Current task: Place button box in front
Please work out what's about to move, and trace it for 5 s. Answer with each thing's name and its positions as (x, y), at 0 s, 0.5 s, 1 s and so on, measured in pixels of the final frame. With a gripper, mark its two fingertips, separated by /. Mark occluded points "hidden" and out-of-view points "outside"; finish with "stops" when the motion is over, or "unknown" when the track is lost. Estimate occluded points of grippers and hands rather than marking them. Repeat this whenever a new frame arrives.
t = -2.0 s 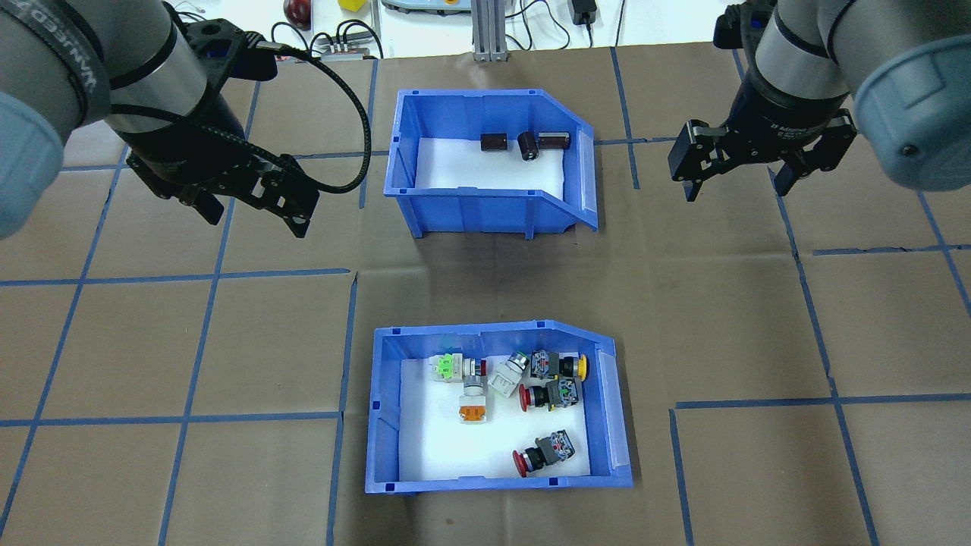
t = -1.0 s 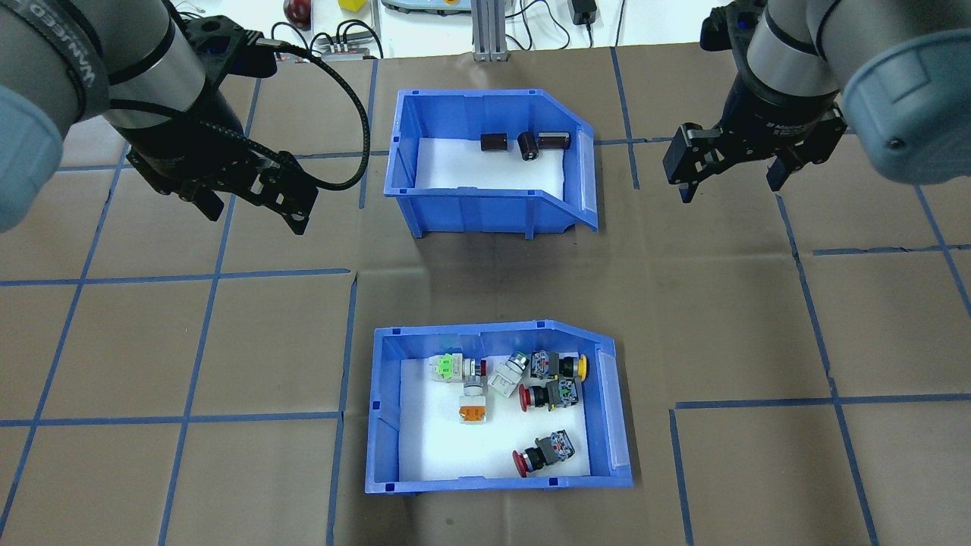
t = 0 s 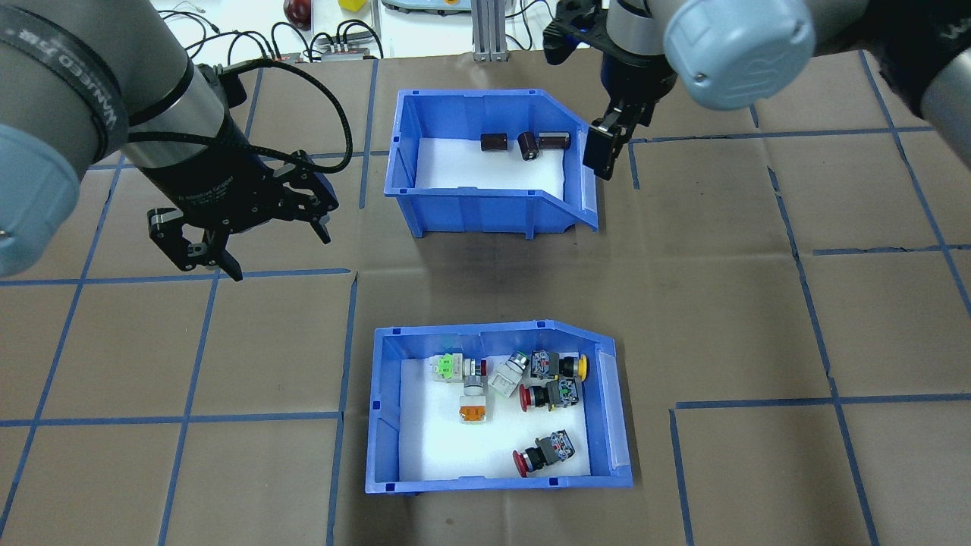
blue bin with black capacitors: (490, 162) (490, 162) (490, 162) (490, 162) (490, 162) (496, 160) (548, 127) (661, 119) (753, 152) (783, 181) (789, 199)
blue bin with push buttons: (498, 406) (498, 406) (498, 406) (498, 406) (498, 406) (498, 406) (498, 406) (498, 406) (498, 407) (498, 403) (481, 346)
robot's left gripper: (242, 272)/(322, 239) (261, 335)/(329, 280) (317, 388)/(372, 325) (376, 434)/(412, 364) (428, 469)/(446, 398) (446, 495)/(461, 423) (458, 523)/(470, 449) (462, 526)/(472, 461) (466, 506)/(468, 493) (474, 486)/(474, 486) (449, 408)/(449, 408)
robot's right gripper: (601, 174)/(636, 124) (514, 172)/(524, 119) (481, 189)/(480, 140) (464, 215)/(463, 173) (465, 214)/(465, 202) (471, 206)/(471, 204) (528, 159)/(528, 156) (661, 158)/(659, 155) (762, 200)/(760, 196) (785, 236)/(784, 231) (796, 254)/(795, 249)

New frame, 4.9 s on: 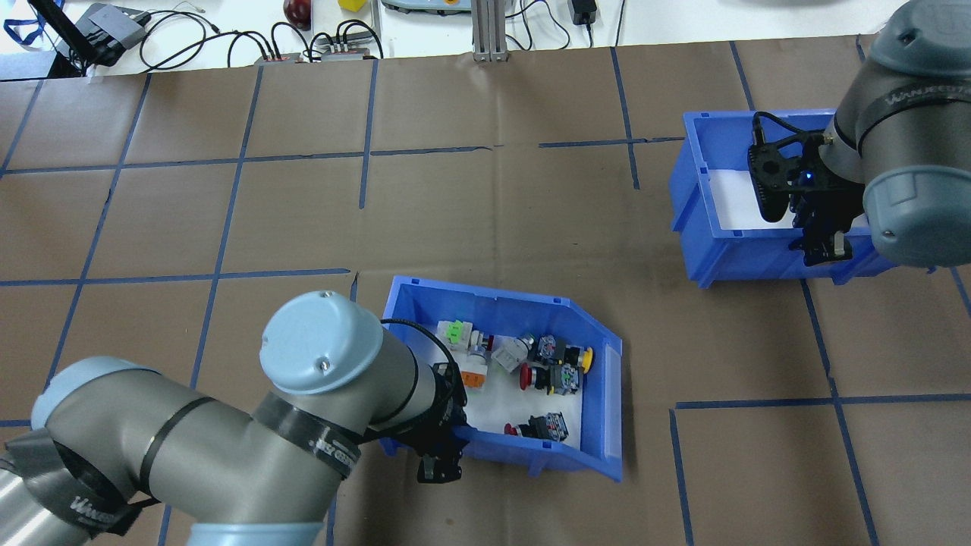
blue bin with black capacitors: (789, 197) (789, 202) (789, 202) (785, 206) (776, 223) (750, 256) (711, 282) (635, 302) (564, 312) (544, 320) (543, 324)
blue bin with push buttons: (502, 378) (443, 266) (464, 156) (487, 141) (490, 155) (486, 160) stops
robot's left gripper: (465, 440)/(465, 440) (414, 324)/(414, 324) (445, 203)/(445, 203) (473, 184)/(473, 174) (476, 200)/(474, 168) (469, 184)/(465, 151) (423, 171)/(429, 125) (355, 178)/(399, 126) (281, 216)/(358, 191) (209, 240)/(295, 229) (166, 242)/(254, 245)
robot's right gripper: (796, 251)/(795, 246) (795, 257)/(794, 252) (794, 258)/(792, 253) (792, 260)/(791, 255) (791, 276)/(789, 271) (764, 319)/(763, 313) (702, 347)/(702, 341) (625, 372)/(625, 366) (534, 380)/(534, 374) (521, 412)/(521, 344) (527, 401)/(529, 332)

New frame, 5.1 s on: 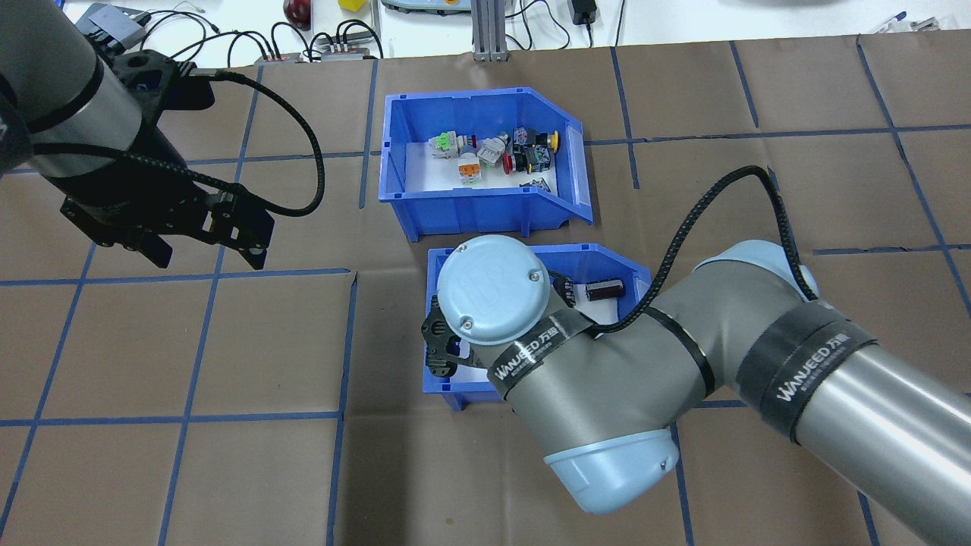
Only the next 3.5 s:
robot's right gripper: (535, 396)/(538, 326) (593, 350)/(607, 280) (647, 278)/(690, 222) (672, 212)/(751, 194) (675, 172)/(760, 173) (685, 166)/(769, 170) stops

